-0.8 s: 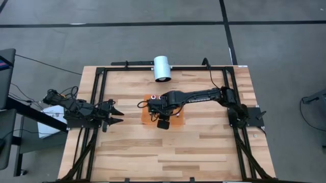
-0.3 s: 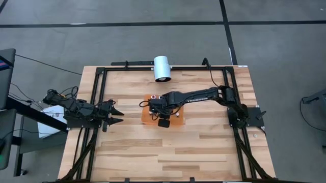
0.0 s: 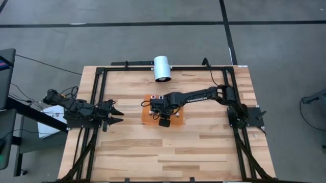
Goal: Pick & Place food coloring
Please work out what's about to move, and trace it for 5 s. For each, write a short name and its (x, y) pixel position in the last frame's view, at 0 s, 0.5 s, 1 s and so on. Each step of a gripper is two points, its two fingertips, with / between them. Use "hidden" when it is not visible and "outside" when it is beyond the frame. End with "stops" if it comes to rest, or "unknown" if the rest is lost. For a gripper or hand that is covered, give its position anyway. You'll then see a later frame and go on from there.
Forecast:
robot's left gripper: (124, 115)/(123, 120) (124, 115)/(124, 120) (124, 115)/(123, 120) (124, 115)/(123, 120) (124, 115)/(123, 120) (124, 115)/(123, 120) (124, 115)/(123, 120) (124, 115)/(123, 120) (124, 116)/(123, 121) (123, 109)/(122, 115) (123, 109)/(122, 114)
robot's right gripper: (163, 115)/(164, 113) (162, 113)/(162, 110) (161, 116)/(162, 114) (163, 115)/(163, 112) (163, 115)/(164, 112) (163, 116)/(164, 111) (166, 115)/(167, 110) (169, 106)/(170, 100) (181, 109)/(182, 104) (193, 104)/(194, 100) (199, 102)/(200, 98)

